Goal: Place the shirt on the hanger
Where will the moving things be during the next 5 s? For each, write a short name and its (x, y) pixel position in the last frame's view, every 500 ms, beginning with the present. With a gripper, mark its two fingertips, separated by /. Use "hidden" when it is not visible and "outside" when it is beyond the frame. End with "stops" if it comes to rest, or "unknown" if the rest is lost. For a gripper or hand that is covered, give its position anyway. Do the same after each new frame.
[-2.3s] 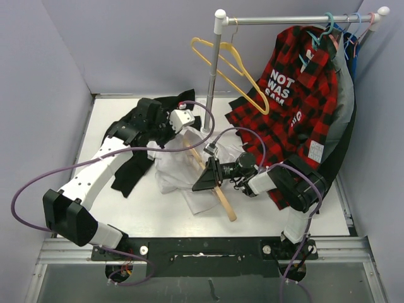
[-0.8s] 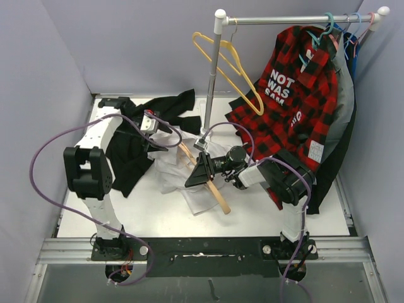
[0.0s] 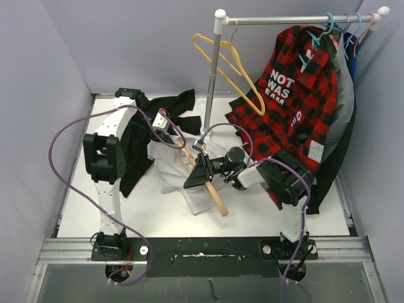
white shirt: (190, 165) (190, 166) (190, 167) (189, 169) (187, 170) (187, 172) (185, 169) (184, 169) (181, 169) stops
light wooden hanger: (199, 174) (202, 174) (203, 175) (204, 174) (201, 172) (196, 171) (195, 171) (195, 171) (189, 165) stops
robot's left gripper: (178, 138)/(175, 143) (183, 146)/(181, 150) (189, 153)/(186, 159) (190, 165)/(188, 167) (184, 161)/(183, 164) (176, 159)/(175, 162) (174, 159)/(173, 163) (174, 161)/(172, 164) (169, 156)/(168, 159) (171, 153)/(170, 156) (167, 165)/(166, 168)
robot's right gripper: (184, 186)/(183, 187) (185, 187)/(184, 188) (189, 184)/(188, 186) (192, 182)/(191, 184) (202, 168)/(199, 172) (216, 154)/(221, 159) (206, 173)/(215, 174) (204, 180)/(206, 179) (210, 176)/(211, 175) (221, 163)/(222, 163) (217, 169)/(217, 169)

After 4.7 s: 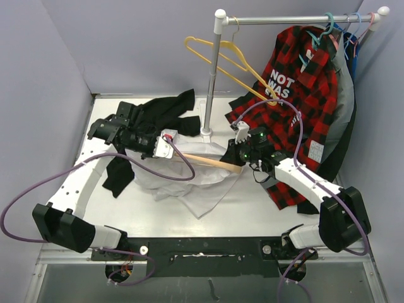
white shirt: (181, 169) (181, 169) (181, 170) (181, 170) (179, 170) (185, 172) (193, 173) stops
light wooden hanger: (194, 160) (189, 164) (185, 166) (184, 171) (179, 170) (192, 176) (209, 185) stops
robot's left gripper: (170, 152)/(169, 155) (166, 166)/(165, 169) (164, 156)/(164, 159) (162, 161)/(161, 164) (150, 160)/(150, 163) (139, 155)/(138, 158) (125, 148)/(125, 149) (160, 153)/(160, 172) (172, 149)/(182, 164) (170, 150)/(181, 164) (169, 152)/(181, 166)
robot's right gripper: (222, 162)/(223, 161) (215, 171)/(216, 171) (220, 166)/(221, 165) (221, 163)/(222, 163) (216, 163)/(217, 162) (223, 164)/(224, 163) (246, 179)/(247, 179) (230, 171)/(250, 161) (222, 183)/(228, 176) (219, 186)/(225, 177) (223, 185)/(226, 180)

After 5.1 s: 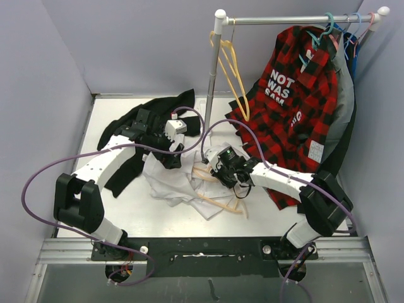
white shirt: (191, 175) (192, 175) (193, 176) (193, 177) (191, 176) (187, 175) (183, 177) (181, 179) (177, 180) (173, 177) (170, 174)
light wooden hanger: (208, 186) (208, 181) (207, 178) (207, 178) (203, 178) (195, 177) (189, 173) (186, 171) (183, 173) stops
robot's left gripper: (169, 152)/(181, 166) (171, 151)/(185, 160) (176, 166)/(193, 172) (183, 168)/(188, 170) (185, 168)/(186, 168) (174, 157)/(175, 158) (171, 162)/(172, 162) (169, 172)/(170, 173) (166, 171)/(168, 172) (155, 146)/(167, 163) (161, 145)/(165, 156)
robot's right gripper: (224, 183)/(225, 182) (226, 175)/(227, 173) (229, 171)/(230, 170) (225, 172)/(226, 170) (223, 171)/(224, 169) (211, 168)/(212, 166) (210, 169)/(210, 167) (202, 163)/(203, 161) (194, 168)/(195, 166) (198, 168)/(199, 166) (195, 165)/(196, 164)

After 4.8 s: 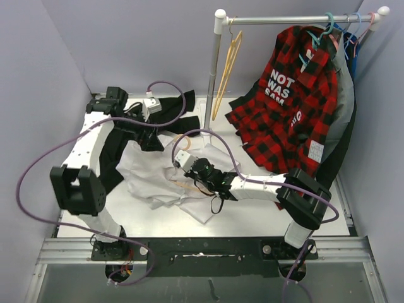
white shirt: (170, 174) (169, 174) (170, 175) (170, 175) (172, 176) (172, 176) (174, 176) (177, 177) stops
robot's left gripper: (158, 135)/(164, 149) (164, 146)/(164, 157) (161, 152)/(164, 163) (162, 155)/(165, 169) (160, 158)/(168, 174) (157, 149)/(173, 158) (159, 158)/(179, 161) (167, 163)/(182, 162) (171, 172)/(180, 172) (173, 172)/(173, 172) (167, 176)/(168, 176)

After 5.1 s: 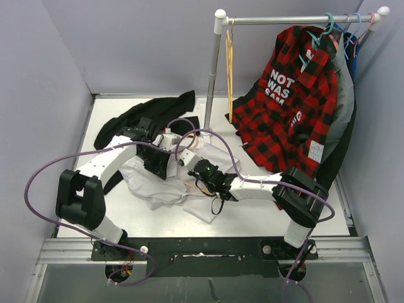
white shirt: (177, 175) (175, 175) (171, 173) (169, 174) (169, 174) (169, 174) (168, 176) (165, 179) (161, 181) (158, 182) (162, 181)
light wooden hanger: (187, 172) (187, 172) (185, 171) (178, 167) (177, 166) (177, 166) (175, 167) (174, 168) (172, 167) (172, 164) (177, 160)
robot's left gripper: (165, 178)/(166, 179) (154, 179)/(166, 189) (147, 117)/(157, 130) (167, 137)/(169, 145) (167, 142)/(169, 150) (170, 152)/(171, 157) (174, 161)/(174, 163) (173, 162)/(173, 164) (170, 159)/(169, 163) (168, 161)/(168, 164) (167, 164)/(166, 165)
robot's right gripper: (202, 164)/(203, 163) (201, 164)/(203, 163) (199, 163)/(201, 161) (195, 158)/(196, 156) (193, 156)/(194, 154) (194, 155)/(195, 153) (194, 155)/(195, 153) (191, 156)/(192, 154) (190, 152)/(191, 150) (190, 159)/(198, 147) (215, 156)/(234, 140)

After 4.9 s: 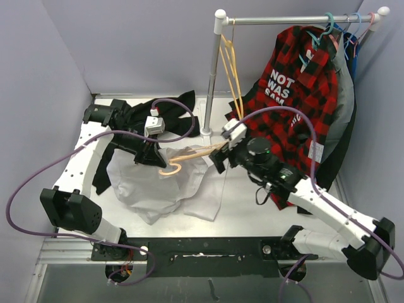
white shirt: (162, 181) (162, 181) (160, 181) (160, 182) (163, 186) (160, 189) (158, 190) (155, 191) (151, 191) (149, 191) (147, 191)
light wooden hanger: (177, 160) (177, 160) (177, 160) (176, 163) (184, 176) (186, 176) (182, 178) (177, 180) (176, 178) (174, 174) (173, 172)
robot's left gripper: (166, 164)/(166, 165) (166, 164)/(166, 166) (165, 166)/(165, 167) (165, 167)/(165, 168) (170, 167)/(170, 169) (166, 169)/(166, 175) (169, 174)/(169, 180) (168, 175)/(168, 182) (166, 172)/(167, 191) (161, 167)/(165, 187) (161, 162)/(168, 182)
robot's right gripper: (209, 157)/(227, 139) (216, 173)/(230, 150) (199, 170)/(203, 146) (194, 162)/(195, 159) (200, 171)/(201, 167) (205, 168)/(206, 165) (195, 171)/(197, 168) (195, 172)/(197, 169) (194, 169)/(195, 167) (192, 165)/(193, 162) (192, 163)/(193, 161)

